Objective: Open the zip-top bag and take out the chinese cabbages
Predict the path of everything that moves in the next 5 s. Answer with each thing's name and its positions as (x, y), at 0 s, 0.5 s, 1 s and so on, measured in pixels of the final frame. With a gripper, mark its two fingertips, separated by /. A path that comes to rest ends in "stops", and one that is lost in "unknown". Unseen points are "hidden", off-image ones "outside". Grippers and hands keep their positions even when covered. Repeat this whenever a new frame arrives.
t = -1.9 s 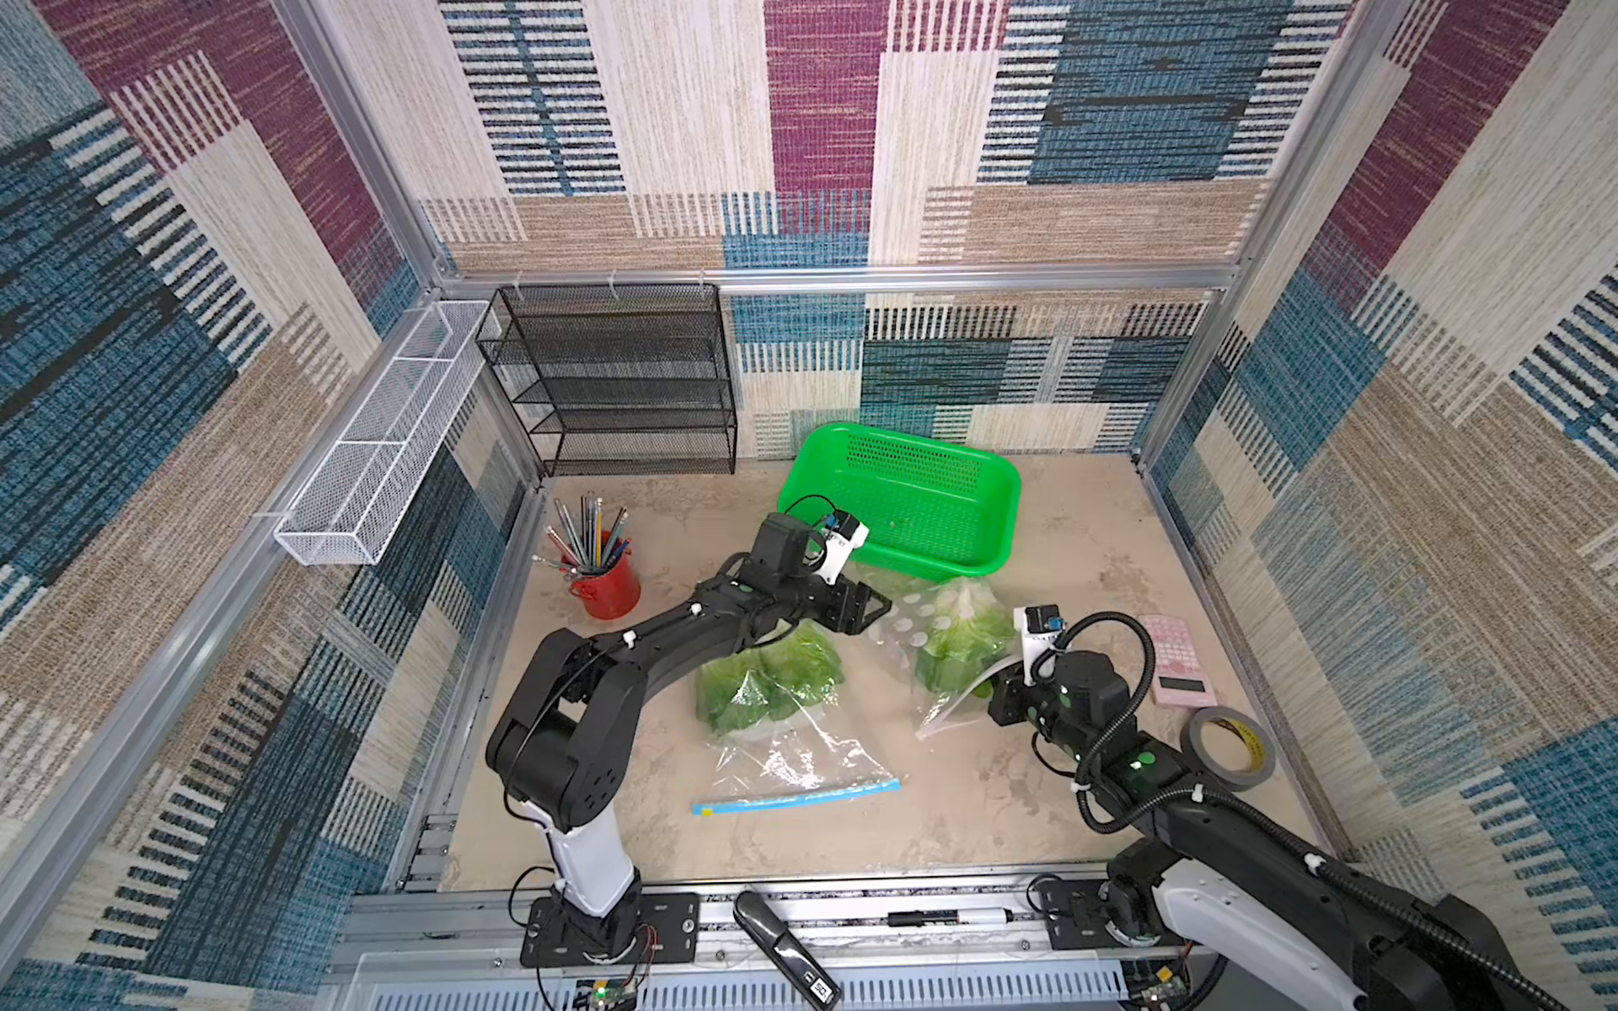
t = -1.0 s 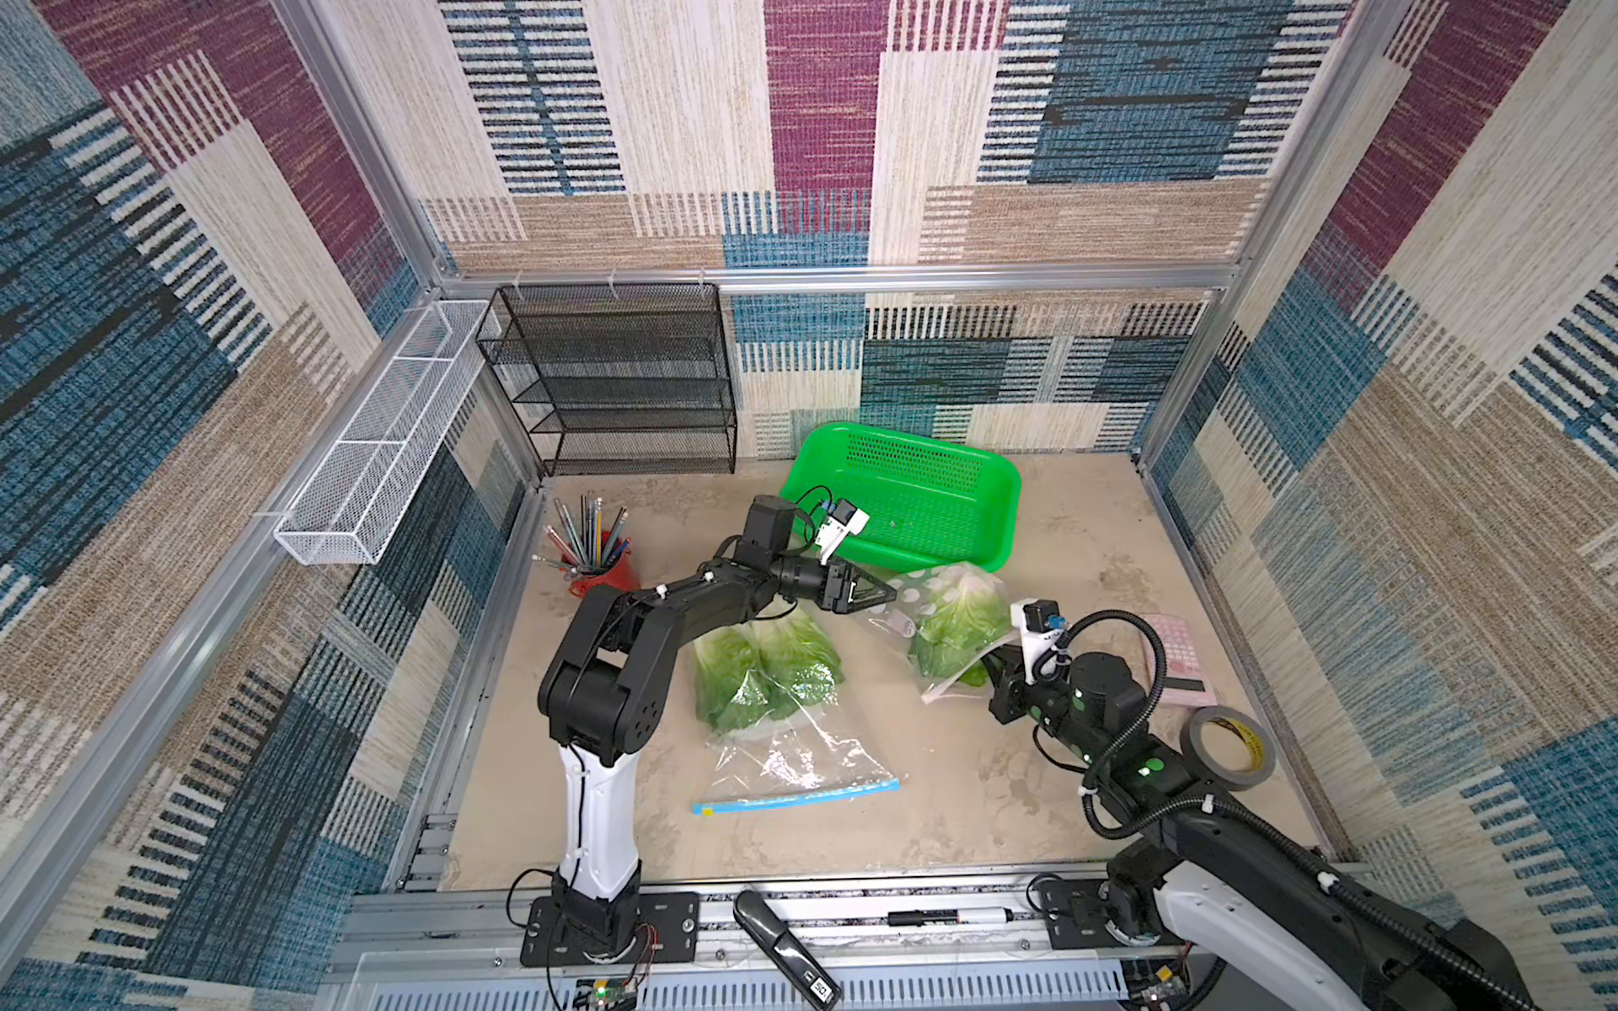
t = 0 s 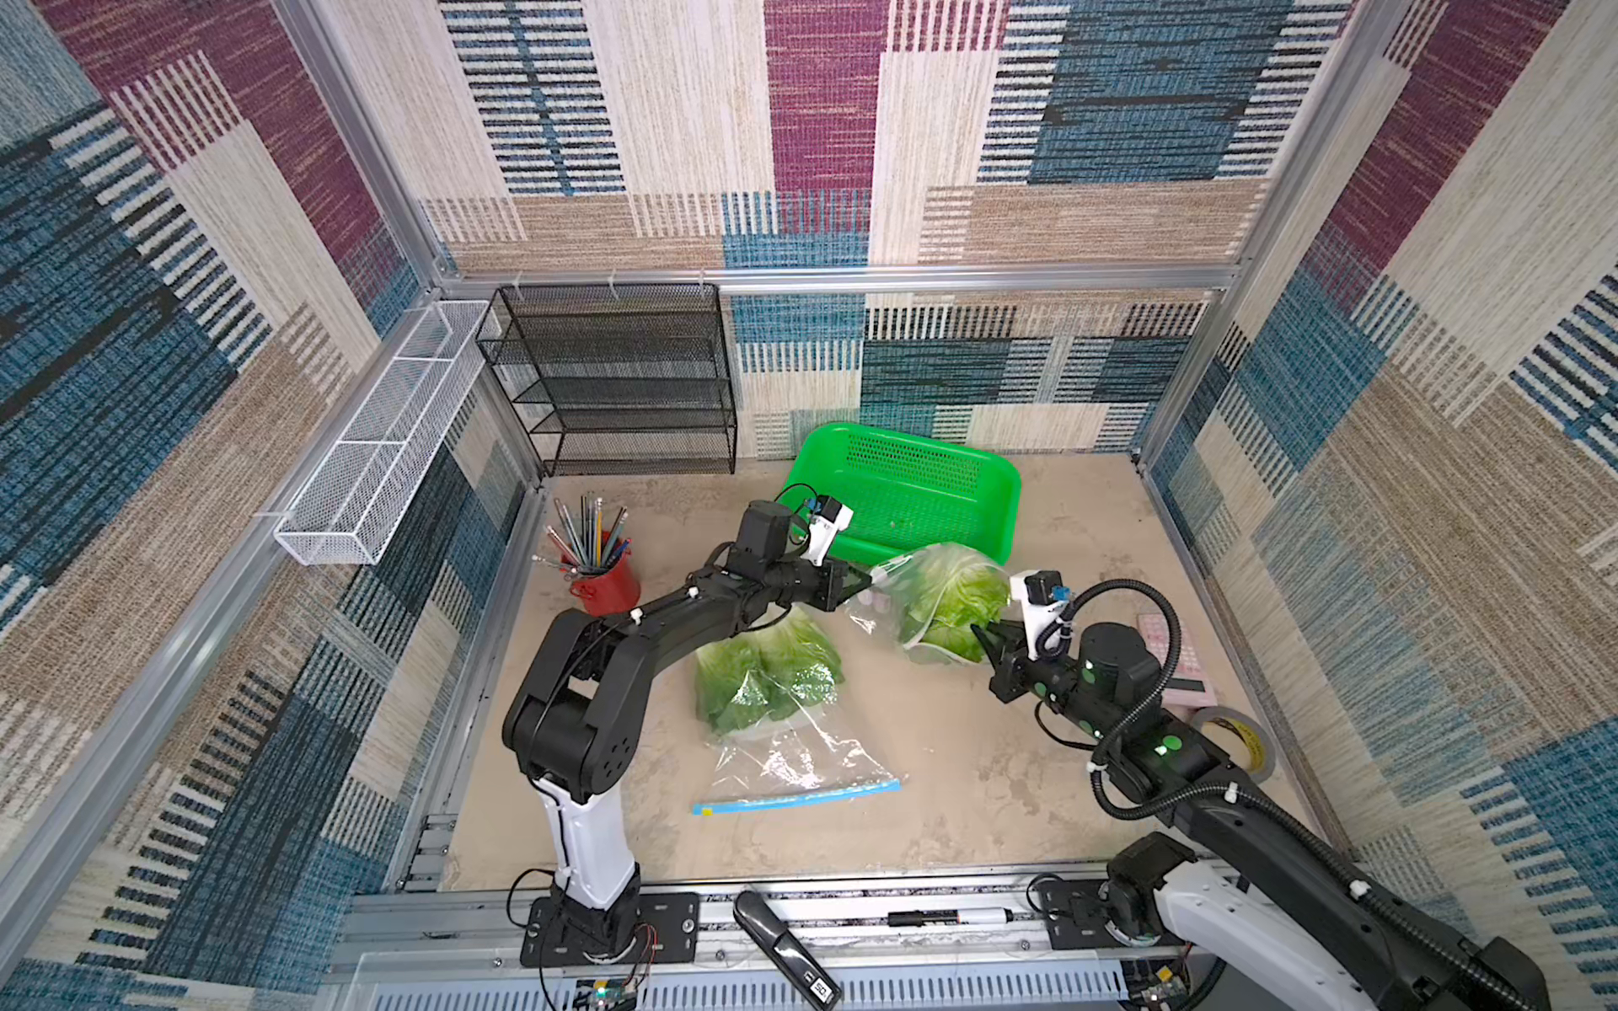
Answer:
chinese cabbage: (956, 607) (953, 609) (972, 559) (973, 498) (973, 471) (971, 487) (968, 507) (966, 514) stops
dotted clear bag with pink zipper: (930, 599) (912, 595) (900, 603) (931, 638) (986, 663) (1026, 662) (1044, 658) stops
robot's left gripper: (870, 581)/(871, 582) (835, 583)/(837, 583) (822, 580)/(824, 580) (858, 590)/(859, 591) (914, 600)/(915, 600) (941, 601)/(943, 602) (945, 600)/(955, 601) (933, 592)/(963, 598) (889, 563)/(937, 576) (799, 570)/(857, 583) (699, 615)/(761, 613)
robot's right gripper: (974, 622)/(976, 621) (980, 613)/(982, 612) (1002, 576)/(1004, 575) (999, 517)/(1001, 516) (999, 478)/(1002, 477) (991, 491)/(993, 491) (993, 511)/(995, 510) (984, 488)/(1028, 485) (998, 453)/(1056, 450) (959, 573)/(995, 576) (950, 613)/(986, 622)

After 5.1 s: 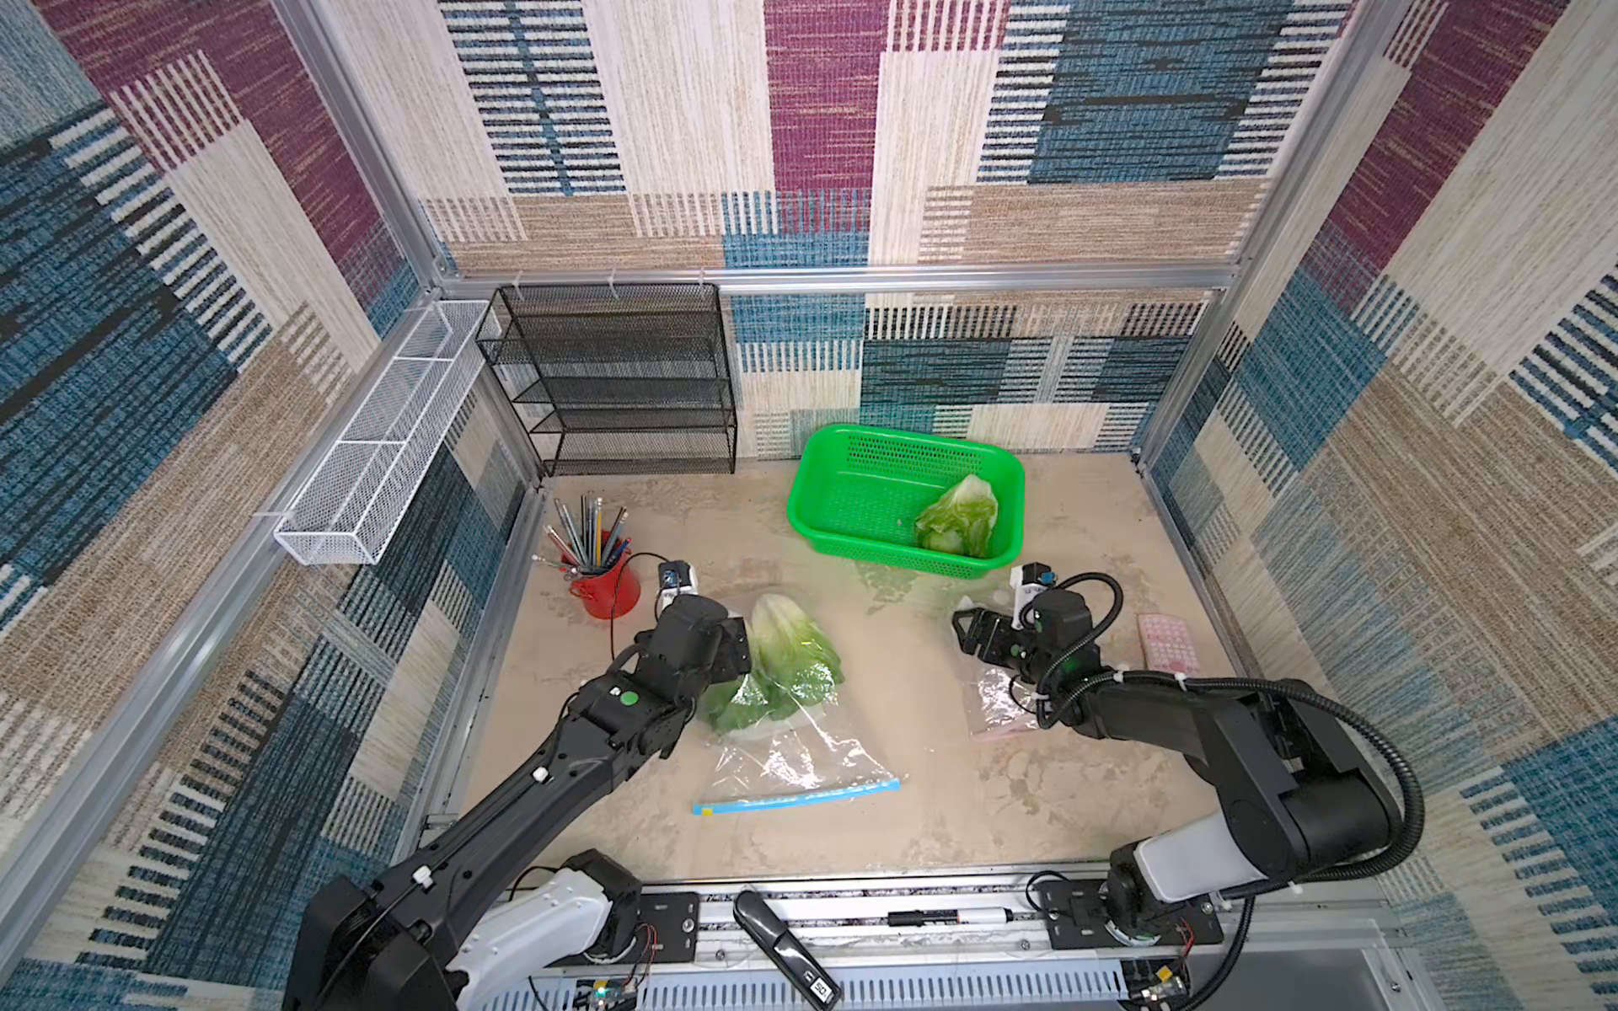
clear bag with blue zipper: (786, 708) (790, 708) (803, 707) (820, 696) (832, 675) stops
chinese cabbage: (731, 672) (734, 672) (747, 672) (765, 664) (779, 647) stops
chinese cabbage: (796, 652) (799, 650) (810, 644) (825, 636) (837, 621) stops
robot's left gripper: (676, 635)/(737, 626) (665, 683)/(718, 658) (704, 683)/(745, 655) (730, 678)/(766, 649) (749, 656)/(781, 627) (726, 661)/(767, 626) (683, 677)/(731, 641) (674, 681)/(724, 646) stops
robot's right gripper: (954, 617)/(994, 627) (946, 597)/(996, 595) (873, 640)/(914, 623) (824, 639)/(858, 631) (816, 617)/(854, 612) (847, 601)/(897, 587) (814, 733)/(858, 674) (795, 794)/(819, 730) (787, 785)/(804, 731) (789, 758)/(801, 721) (790, 731)/(795, 718)

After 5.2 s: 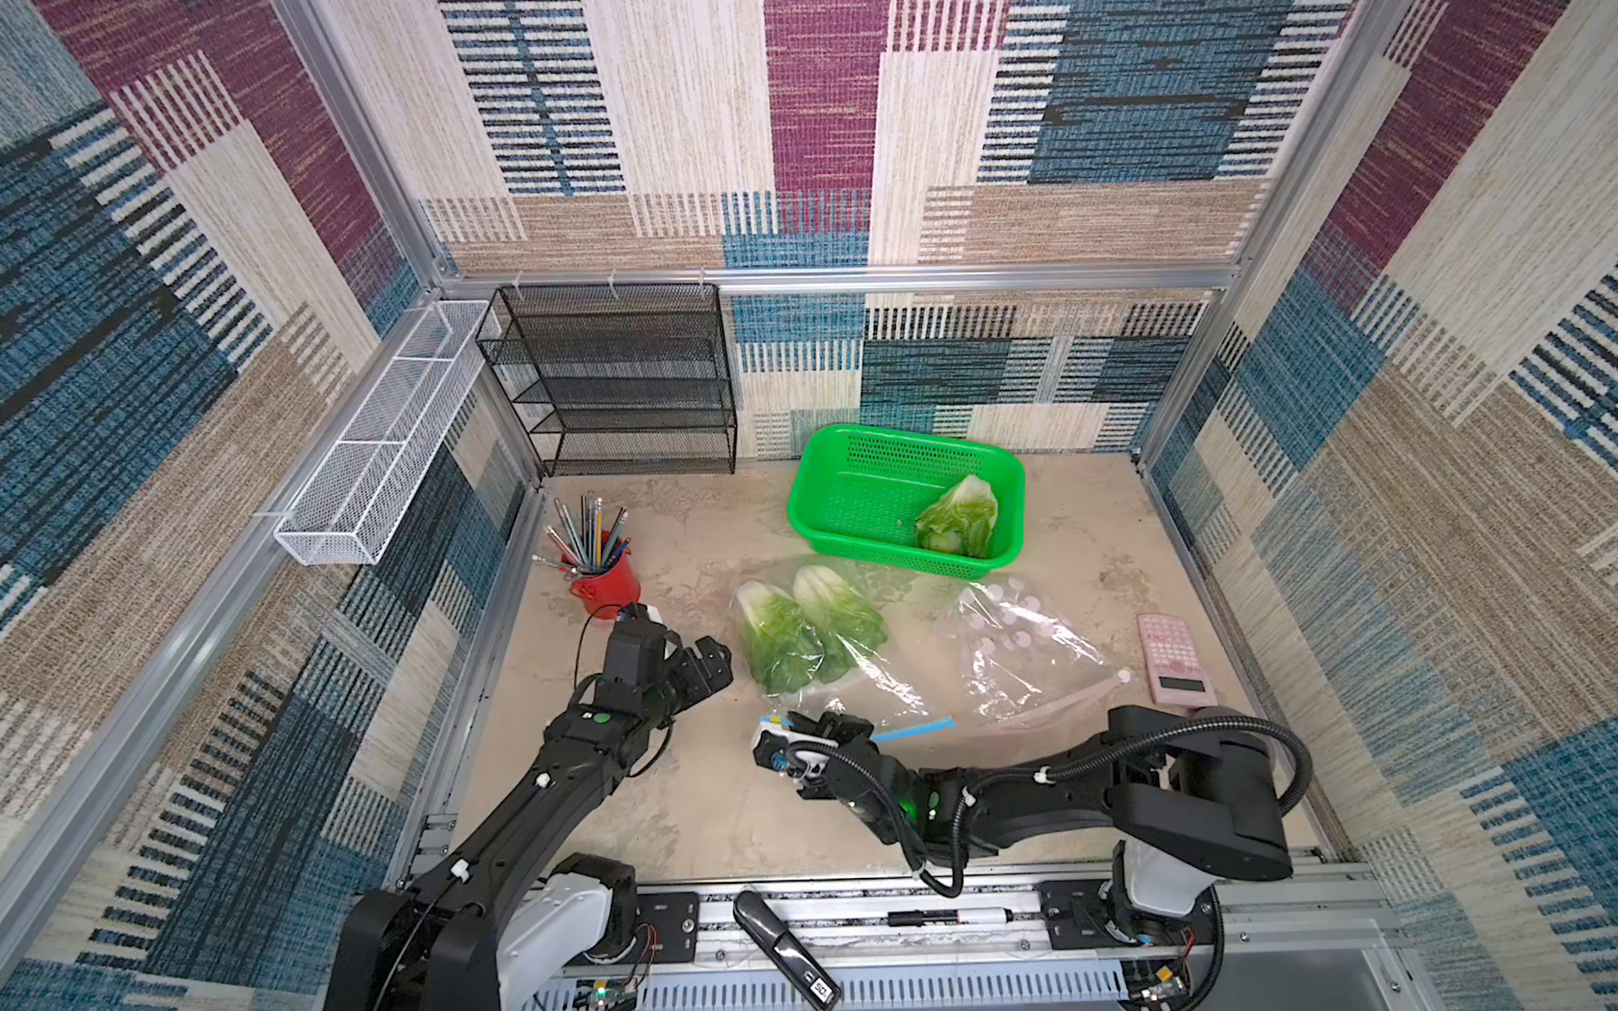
clear bag with blue zipper: (832, 662) (834, 639) stops
robot's left gripper: (676, 681)/(727, 652) (694, 657)/(743, 648) (745, 654)/(781, 675) (797, 680)/(812, 698) (800, 677)/(815, 693) stops
robot's right gripper: (791, 716)/(792, 714) (800, 695)/(801, 693) (808, 686)/(808, 684) (815, 686)/(815, 684) (820, 683)/(820, 681) (820, 685)/(820, 684) (821, 684)/(822, 682) (817, 684)/(829, 637) (817, 684)/(822, 652) (816, 686)/(819, 659) (814, 688)/(815, 668)

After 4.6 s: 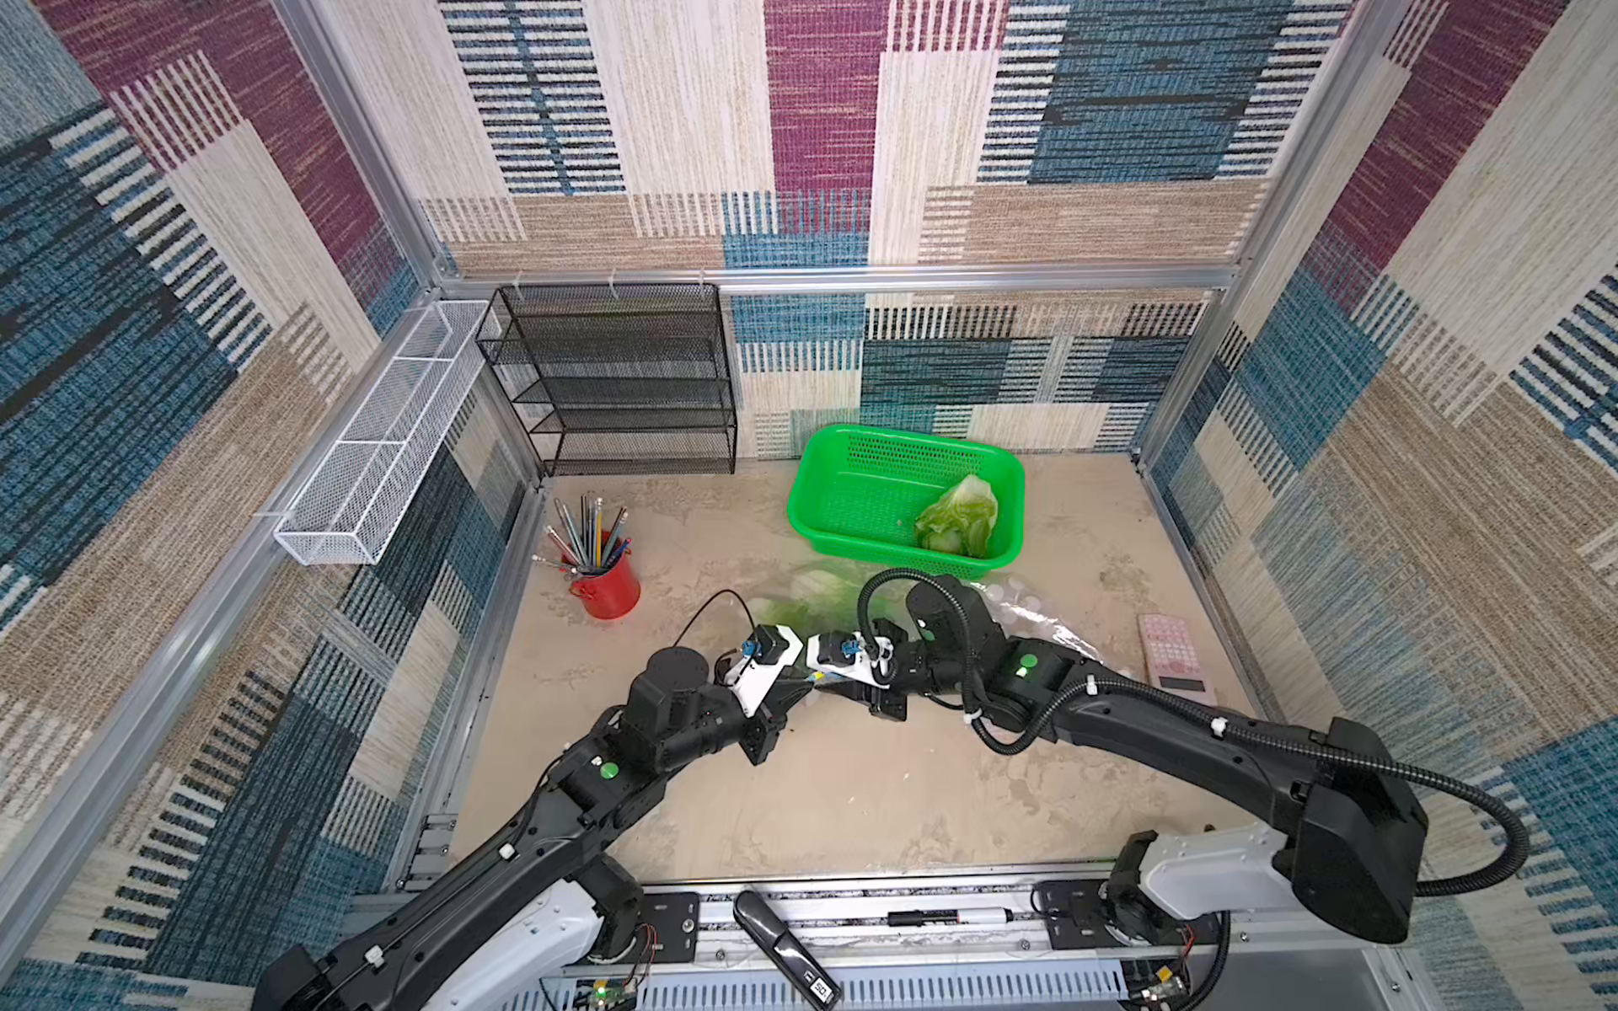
robot's left gripper: (810, 684)/(811, 686) (809, 683)/(810, 684) (808, 682)/(809, 683) (797, 680)/(799, 682) (779, 673)/(781, 674) (753, 656)/(755, 657) (727, 642)/(729, 643) (730, 641)/(733, 642) (754, 646)/(756, 647) (722, 618)/(761, 638) (767, 607)/(796, 636)
robot's right gripper: (816, 688)/(818, 661) (814, 689)/(815, 670) (817, 682)/(817, 674) (822, 681)/(823, 674) (848, 676)/(849, 669) (887, 660)/(888, 654) (918, 652)/(920, 647) stops

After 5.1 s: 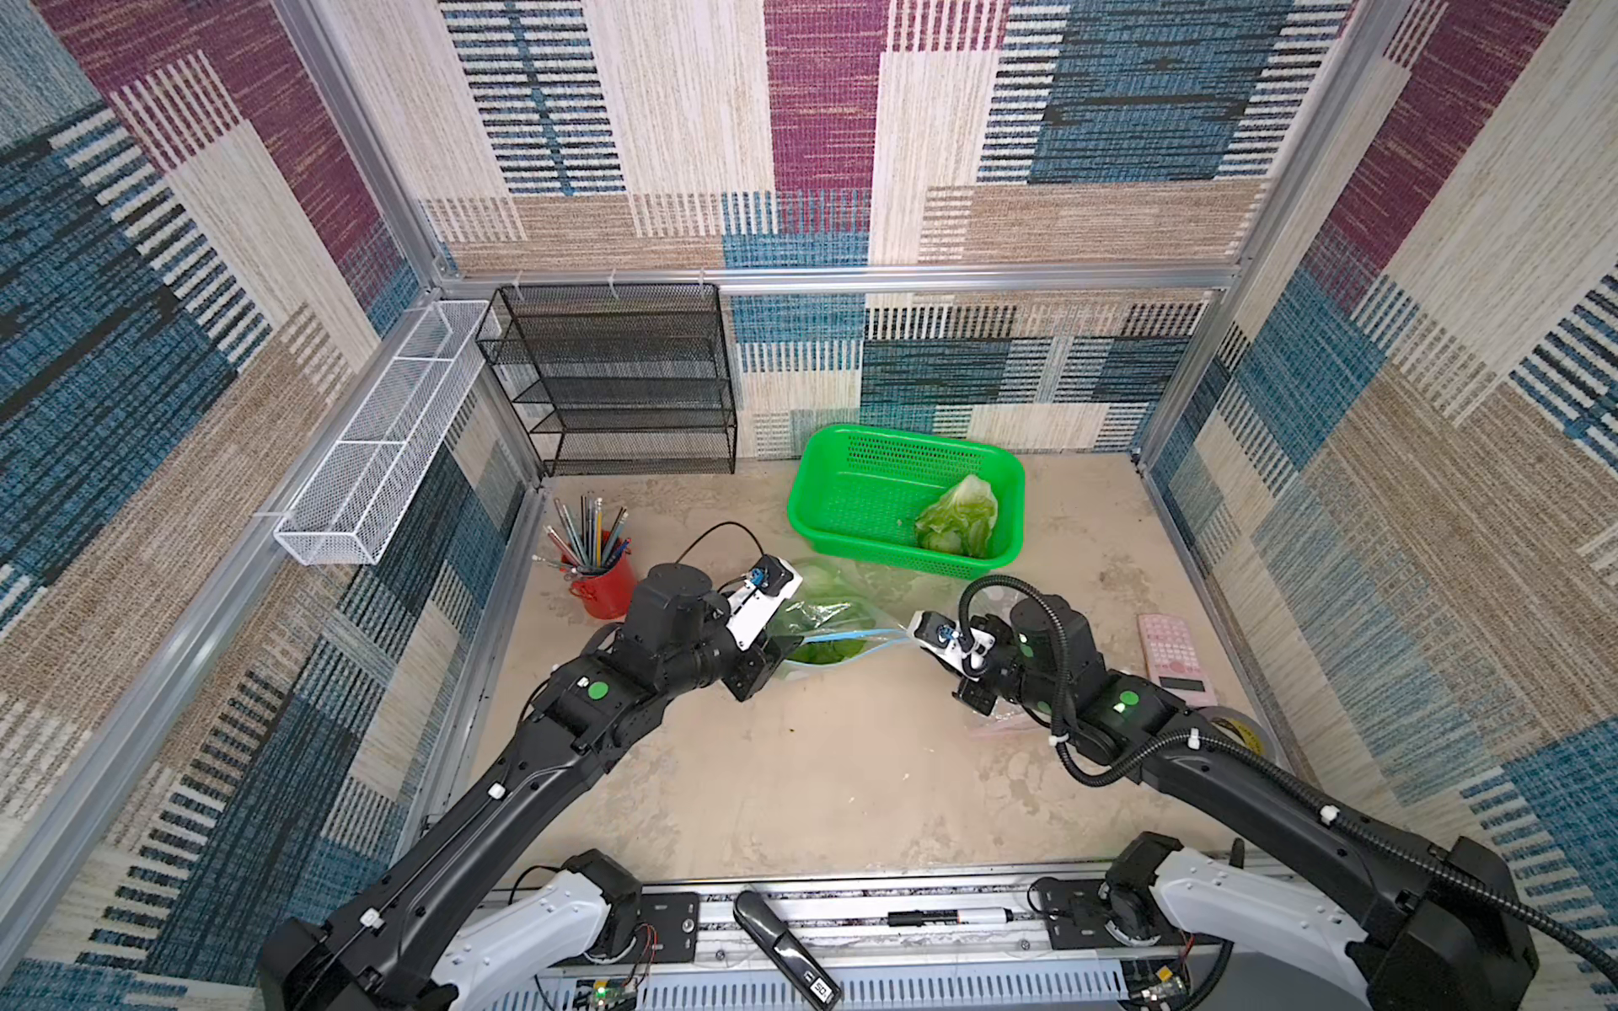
clear bag with blue zipper: (819, 617) (819, 617) (819, 617) (820, 617) (826, 624) (839, 638) (846, 642) (853, 646) (859, 656) (866, 665) (867, 669)
chinese cabbage: (776, 627) (776, 627) (776, 627) (777, 627) (780, 631) (785, 638) (789, 642) (791, 645) (796, 657) (808, 669) (815, 674)
chinese cabbage: (832, 612) (832, 612) (832, 612) (832, 612) (832, 614) (835, 614) (836, 613) (838, 612) (844, 616) (854, 624) (860, 629)
robot's left gripper: (775, 612)/(800, 640) (786, 629)/(803, 652) (786, 626)/(800, 647) (785, 634)/(794, 649) (800, 649)/(801, 651) (841, 659)/(843, 660) (871, 654)/(873, 655) (880, 654)/(882, 655) (908, 683)/(911, 684) (927, 678)/(930, 680) (938, 688)/(940, 690)
robot's right gripper: (924, 647)/(927, 640) (923, 644)/(926, 638) (923, 644)/(926, 637) (923, 644)/(926, 636) (924, 646)/(936, 623) (926, 633)/(954, 607) (917, 667)/(933, 657) (915, 676)/(930, 677) (929, 699)/(947, 705) (933, 676)/(950, 680) (914, 676)/(930, 681)

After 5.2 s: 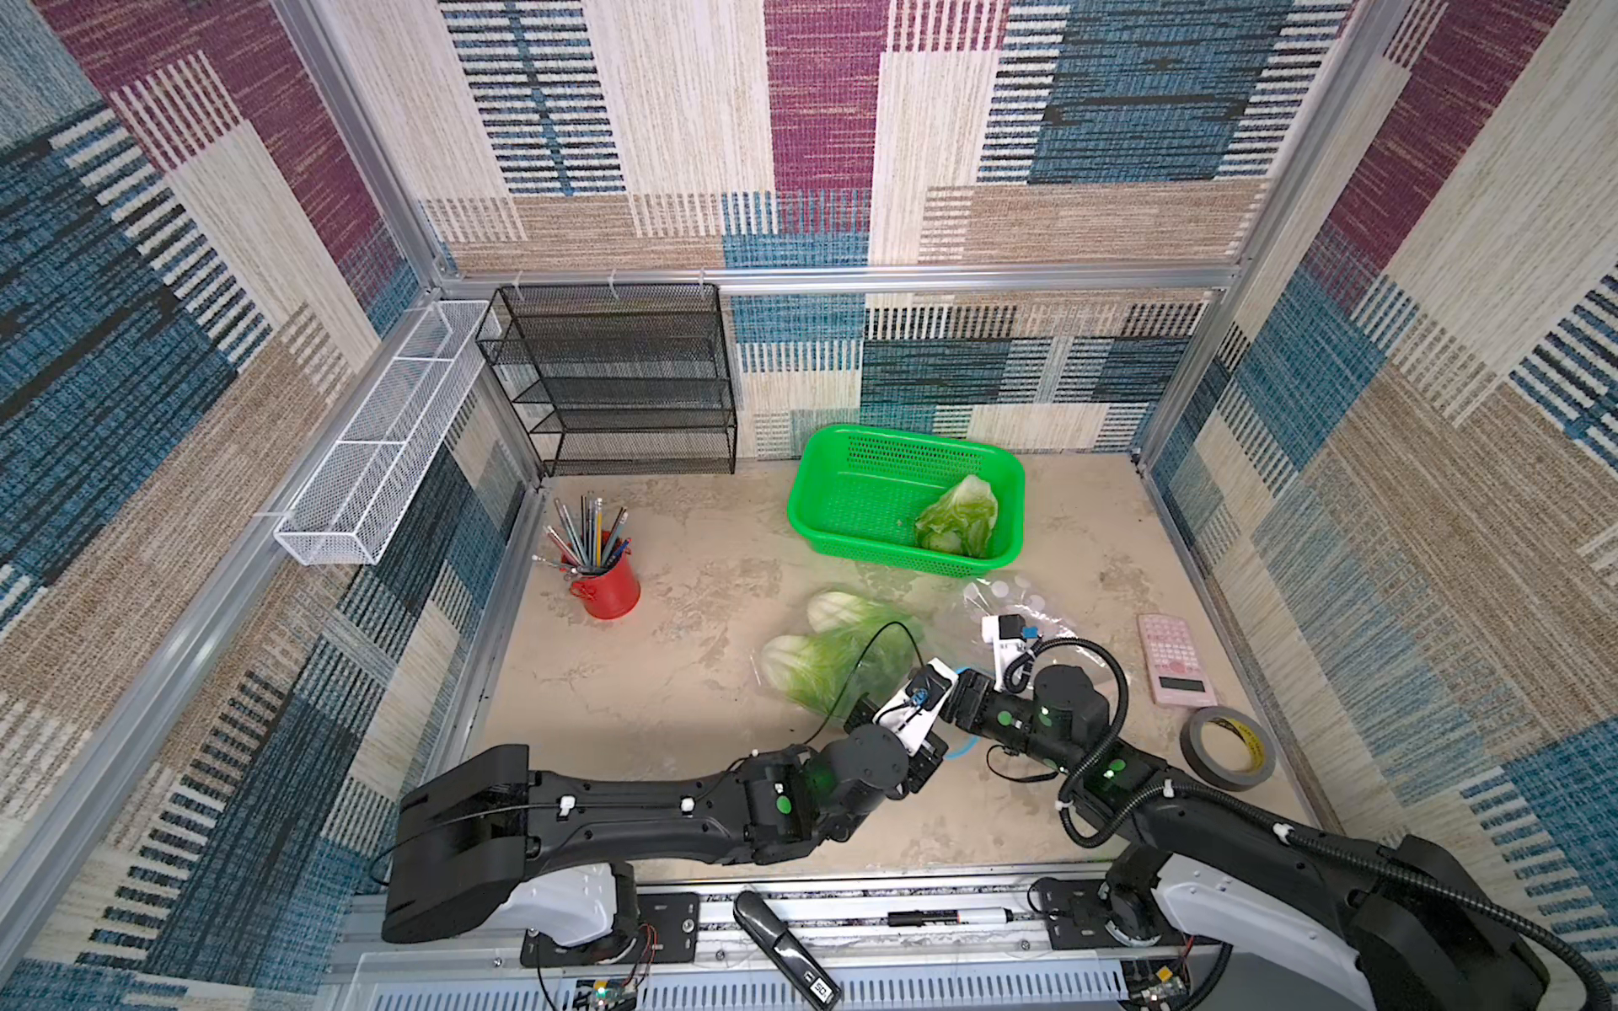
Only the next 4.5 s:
robot's left gripper: (936, 691)/(938, 693) (934, 698)/(936, 700) (922, 706)/(924, 708) (926, 711)/(928, 714) (925, 712)/(927, 714) (930, 711)/(932, 713) (920, 706)/(922, 708) (820, 646)/(882, 685) (713, 636)/(768, 634) (731, 637)/(774, 632)
robot's right gripper: (910, 674)/(926, 681) (897, 675)/(911, 681) (898, 661)/(912, 669) (896, 653)/(911, 662) (893, 656)/(907, 664) (889, 648)/(901, 655) (876, 644)/(885, 647) stops

